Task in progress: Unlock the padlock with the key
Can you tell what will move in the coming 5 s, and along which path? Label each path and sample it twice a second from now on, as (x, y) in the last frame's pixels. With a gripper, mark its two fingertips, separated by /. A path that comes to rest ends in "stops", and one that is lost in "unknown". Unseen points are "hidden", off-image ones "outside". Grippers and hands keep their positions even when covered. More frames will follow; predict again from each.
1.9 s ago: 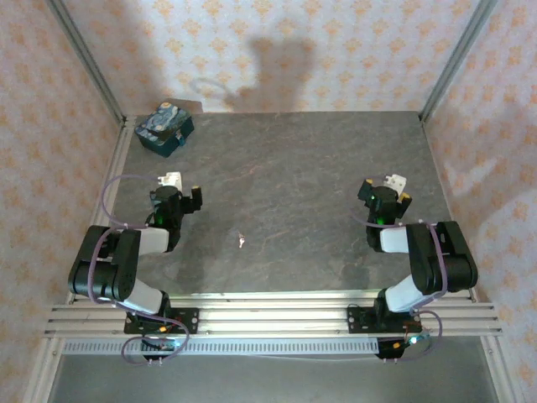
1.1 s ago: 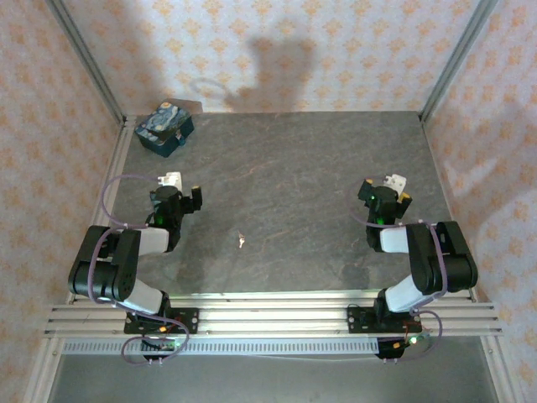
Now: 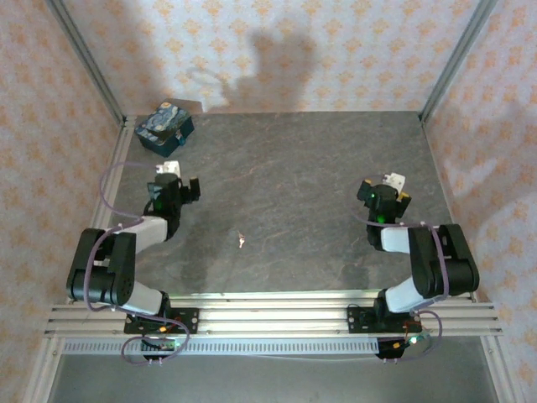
blue Starry Night tin box: (164, 129) (164, 129) (165, 129) (171, 130) (187, 138) (214, 155) (222, 158) (234, 160) (253, 160) (268, 160) (268, 160)
small blue padlock: (182, 141) (182, 141) (182, 141) (188, 142) (202, 152) (225, 171) (231, 176) (240, 180) (255, 180) (268, 181) hidden
robot's left gripper: (161, 182)/(191, 180) (145, 111)/(173, 99) (132, 135)/(154, 120) (153, 145)/(167, 134) (172, 154)/(183, 147) (194, 177)/(207, 172) (179, 184)/(193, 176) (208, 166)/(220, 159) (241, 160)/(254, 155) (234, 165)/(250, 161) (206, 210)/(218, 207)
robot's right gripper: (371, 183)/(399, 193) (367, 148)/(394, 161) (329, 162)/(356, 171) (317, 161)/(343, 169) (320, 162)/(347, 171) (303, 161)/(329, 169) (236, 151)/(260, 154) (249, 153)/(265, 155) (275, 160)/(291, 163) (277, 160)/(297, 163) (270, 191)/(290, 192)

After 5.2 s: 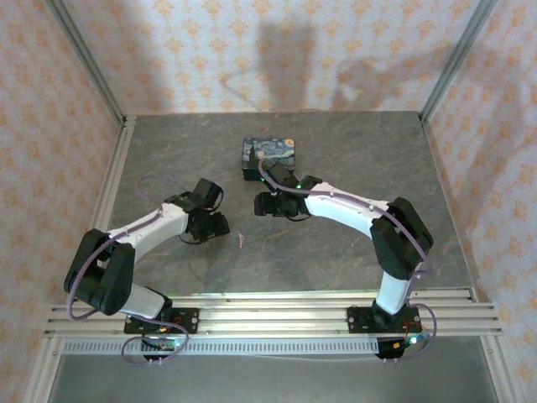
robot's left gripper: (213, 234)/(224, 231) (232, 234)/(238, 231) (235, 235)/(240, 232) (236, 237)/(242, 233) (236, 237)/(242, 233) (237, 236)/(242, 233) (237, 236)/(243, 233) (238, 236)/(243, 233) (238, 236)/(243, 234) (239, 236)/(241, 235) (249, 234)/(249, 234)
robot's right gripper: (261, 208)/(279, 208) (262, 214)/(280, 214) (264, 216)/(282, 216) stops

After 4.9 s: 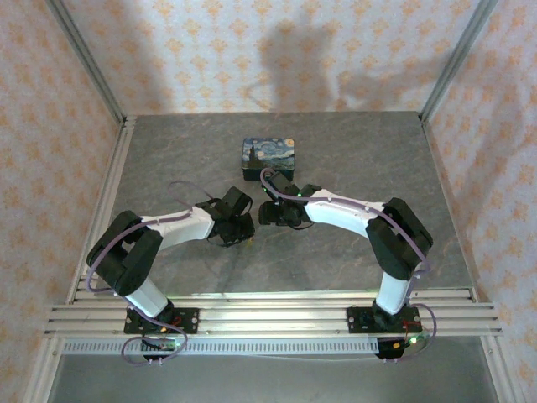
small silver keys on a ring: (250, 238) (251, 237) (251, 237) (251, 237) (251, 237) (251, 237) (251, 237) (252, 237) (257, 237) (255, 230) (250, 222)
robot's left gripper: (249, 234)/(249, 234) (250, 232)/(250, 232) (245, 228)/(245, 228) (213, 230)/(216, 228) (211, 232)/(214, 230) (211, 233)/(214, 231) (211, 233)/(214, 232) (211, 234)/(213, 232) (208, 233)/(211, 232) (213, 228)/(218, 225) (223, 212)/(230, 206)
robot's right gripper: (265, 217)/(283, 218) (266, 222)/(283, 223) (269, 222)/(285, 223) (242, 230)/(255, 225) (247, 234)/(258, 228) (249, 236)/(258, 231) (249, 237)/(255, 234) (253, 236)/(253, 235) (257, 231)/(258, 231) (257, 223)/(258, 223) (250, 213)/(251, 212)

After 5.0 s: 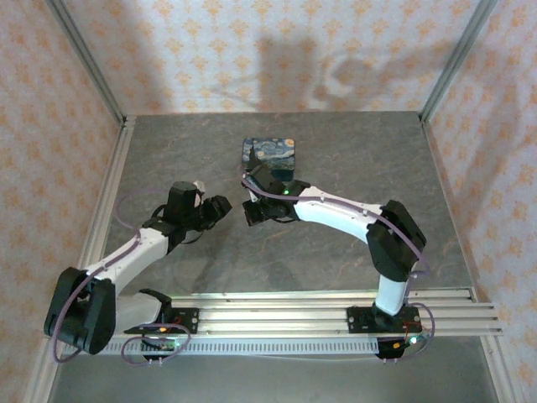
small silver keys on a ring: (250, 222) (246, 222) (246, 207) (247, 192) (249, 180) (258, 177) (264, 175) stops
robot's left gripper: (223, 212)/(230, 205) (235, 207)/(239, 202) (241, 206)/(244, 202) (243, 198)/(243, 198) (253, 162)/(253, 162) (265, 164)/(265, 164) (266, 164)/(266, 164) (268, 164)/(268, 164) (267, 162)/(269, 164) (267, 163)/(267, 163) (263, 164)/(263, 164)
robot's right gripper: (250, 212)/(251, 212) (247, 212)/(248, 212) (246, 210)/(246, 210) (244, 207)/(251, 205) (267, 180)/(278, 177) (267, 174)/(272, 172) (263, 180)/(266, 178) (261, 178)/(261, 178) (260, 175)/(260, 175) (260, 179)/(261, 179) (265, 183)/(270, 180)

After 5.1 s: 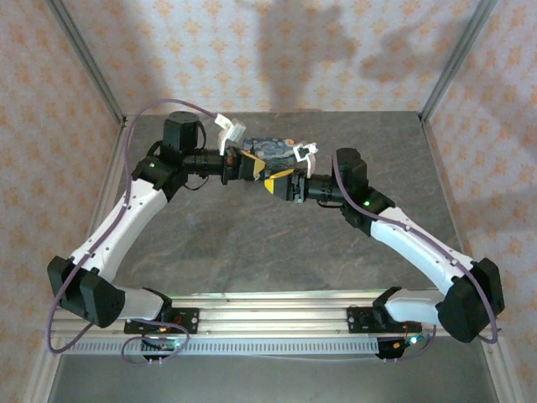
small silver keys on a ring: (263, 177) (258, 185) (260, 178) (261, 171) (262, 167) (263, 165) (263, 165) (262, 165) (262, 167) (263, 174) (263, 179)
robot's right gripper: (266, 183)/(271, 180) (261, 181)/(264, 178) (259, 180)/(259, 180) (261, 173)/(261, 173) (263, 167)/(263, 167) (263, 167)/(263, 166) (263, 167)/(263, 167) (262, 167)/(263, 167) (263, 168)/(265, 167) (268, 166)/(274, 165) (264, 170)/(267, 169)

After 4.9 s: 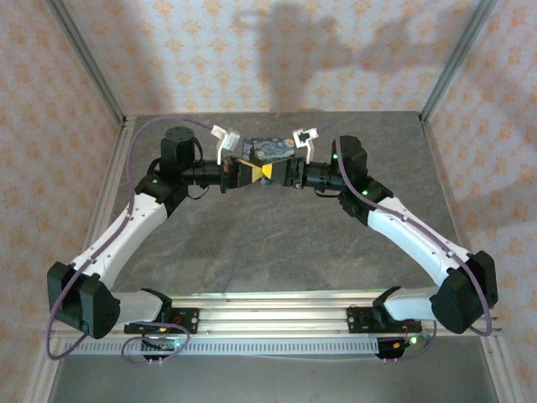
blue Starry Night tin box: (268, 160) (268, 160) (268, 160) (268, 160) (268, 160) (268, 160) (268, 160) (269, 160) (274, 163) (291, 178) (300, 187)
small blue padlock: (268, 181) (268, 181) (268, 181) (268, 181) (268, 181) (268, 181) (268, 181) (268, 181) (272, 184) (287, 200) (295, 210)
small silver keys on a ring: (263, 179) (263, 180) (262, 176) (264, 176) (265, 177) (259, 177) (251, 176) hidden hidden hidden (268, 190)
robot's left gripper: (262, 171)/(262, 172) (259, 172)/(262, 175) (256, 170)/(259, 172) (260, 171)/(262, 173) (260, 172)/(262, 173) (260, 172)/(260, 172) (238, 165)/(238, 165) (225, 159)/(225, 159) (243, 162)/(243, 162) (263, 175)/(263, 175) (257, 180)/(257, 180)
robot's right gripper: (264, 169)/(268, 168) (266, 170)/(266, 169) (263, 168)/(264, 168) (262, 166)/(262, 166) (262, 164)/(262, 164) (262, 163)/(262, 163) (272, 140)/(291, 145) (288, 155)/(304, 161) (287, 160)/(298, 164) (305, 183)/(319, 188) (303, 184)/(321, 189)

